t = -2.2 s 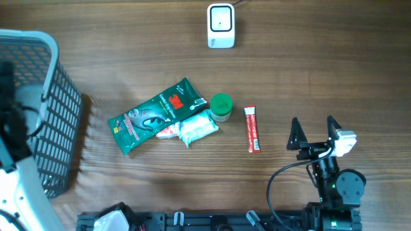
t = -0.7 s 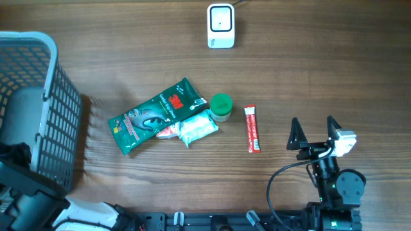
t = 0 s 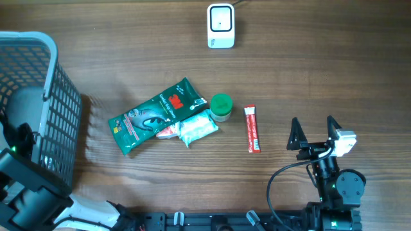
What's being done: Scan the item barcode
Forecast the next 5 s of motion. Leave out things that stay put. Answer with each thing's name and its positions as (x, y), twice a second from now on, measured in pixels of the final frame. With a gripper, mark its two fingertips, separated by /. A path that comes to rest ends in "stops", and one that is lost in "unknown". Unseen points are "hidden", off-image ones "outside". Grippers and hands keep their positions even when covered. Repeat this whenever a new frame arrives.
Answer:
small green and white pack: hidden hidden hidden hidden hidden hidden hidden (26, 151) (17, 139) (16, 104) (133, 69)
left gripper: (18, 149)/(32, 141) (23, 133)/(37, 122) (24, 138)/(38, 128) (23, 144)/(38, 135) (19, 151)/(33, 141) (19, 152)/(32, 141) (22, 152)/(29, 134) (26, 145)/(29, 122) (15, 138)/(17, 120) (11, 111)/(12, 98) (131, 73)/(133, 61)

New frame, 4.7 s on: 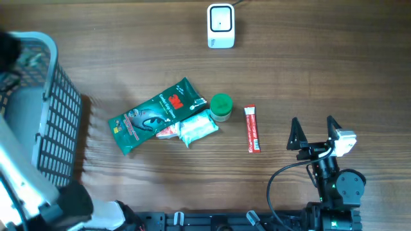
small green and white pack: (30, 58) (202, 76) (263, 124) stops
left gripper: (24, 66)/(27, 51) (202, 78)/(204, 67) (258, 125)/(268, 126) (195, 67)/(220, 66) (132, 10)/(172, 6) (18, 36)/(98, 36) outside outside (27, 168)/(105, 168) (68, 137)/(129, 143) (102, 117)/(149, 127)
right gripper: (295, 117)/(330, 116) (295, 117)/(330, 116) (295, 117)/(330, 116) (295, 117)/(330, 116) (295, 117)/(330, 116) (295, 117)/(330, 116) (295, 117)/(330, 116) (295, 117)/(328, 116) (296, 116)/(319, 117) (282, 88)/(304, 100) (268, 80)/(289, 97)

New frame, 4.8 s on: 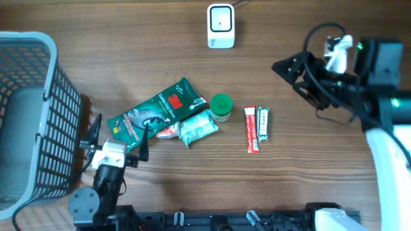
small green and white pack: (263, 124) (263, 124) (263, 122) (265, 112) (274, 115) (279, 119) (279, 119) (279, 119) (267, 109) (252, 96) (248, 70)
left gripper: (100, 114)/(147, 124) (107, 122)/(151, 132) (112, 128)/(154, 137) stops
right gripper: (272, 67)/(294, 87) (262, 99)/(282, 112) (254, 122)/(272, 130) (261, 109)/(268, 118) (275, 103)/(277, 117) (278, 91)/(279, 106) (274, 97)/(278, 103) (271, 120)/(281, 113) (260, 111)/(270, 105) (245, 94)/(256, 91) (242, 70)/(252, 67)

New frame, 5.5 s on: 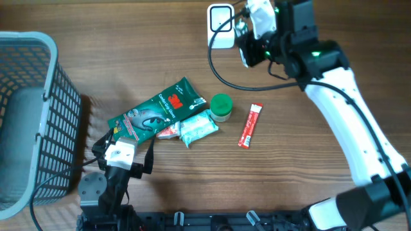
small green and white pack: (243, 44) (249, 31) (254, 18) (405, 104) stops
small jar with green lid: (221, 107) (221, 107) (221, 107) (221, 107) (221, 107) (221, 107) (221, 107) (222, 107) (222, 108) (229, 91) (231, 87)
right gripper: (240, 45)/(248, 42) (245, 33)/(253, 29) (250, 21)/(258, 15) (405, 98)/(410, 104) (277, 51)/(306, 72) (232, 79)/(260, 102) (210, 83)/(237, 114) (210, 78)/(243, 108) (213, 89)/(237, 111) (216, 84)/(244, 86) (217, 83)/(247, 81)

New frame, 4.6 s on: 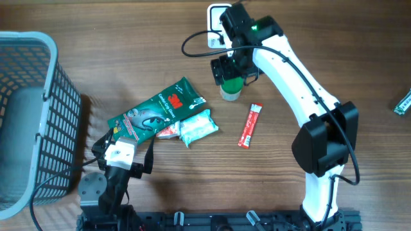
small jar with green lid: (231, 87) (231, 87) (231, 88) (231, 88) (231, 88) (230, 87) (229, 90) (229, 92) (229, 92) (223, 90) (225, 93)
left gripper: (112, 128)/(154, 137) (112, 128)/(154, 137) (112, 128)/(154, 137) (112, 128)/(154, 137) (112, 128)/(154, 137) (116, 138)/(155, 146) stops
right gripper: (217, 81)/(247, 80) (217, 83)/(247, 81) (217, 85)/(247, 83) (218, 87)/(247, 84) (223, 63)/(242, 91) (224, 67)/(235, 99) (220, 61)/(246, 92) (223, 68)/(251, 101) (222, 66)/(237, 101) (214, 81)/(238, 97) (213, 83)/(243, 92)

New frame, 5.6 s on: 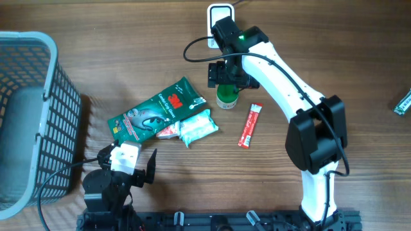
small jar with green lid: (227, 95) (227, 100) (228, 104) (222, 109) (225, 141) (233, 85) (231, 33) (319, 45) (385, 78) (389, 86) (389, 86)
right gripper: (211, 85)/(250, 86) (213, 93)/(247, 94) (215, 100)/(243, 101) (210, 103)/(238, 110) (211, 133)/(241, 141) (214, 83)/(246, 88) (216, 33)/(244, 34) (309, 38)/(328, 52) outside (253, 68)/(283, 84) (260, 89)/(274, 103)

